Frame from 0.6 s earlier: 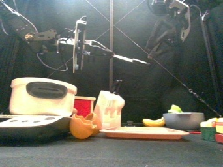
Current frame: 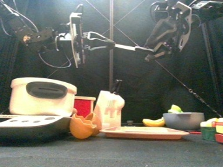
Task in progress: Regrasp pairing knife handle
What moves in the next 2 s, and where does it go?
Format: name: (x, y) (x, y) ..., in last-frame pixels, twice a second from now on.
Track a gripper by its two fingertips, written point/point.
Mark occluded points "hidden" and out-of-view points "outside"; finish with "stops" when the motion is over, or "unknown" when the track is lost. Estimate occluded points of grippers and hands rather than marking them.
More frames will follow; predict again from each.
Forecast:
paring knife with black handle: (132, 48) (133, 43) (133, 43) (133, 44) (132, 46)
left gripper: (116, 44)/(115, 47) (115, 39)/(115, 42) (115, 39)/(115, 42) (115, 39)/(115, 43) (116, 40)/(115, 48)
right gripper: (144, 47)/(146, 60) (146, 35)/(145, 49) (145, 41)/(145, 51) (144, 45)/(144, 52) (144, 46)/(143, 50)

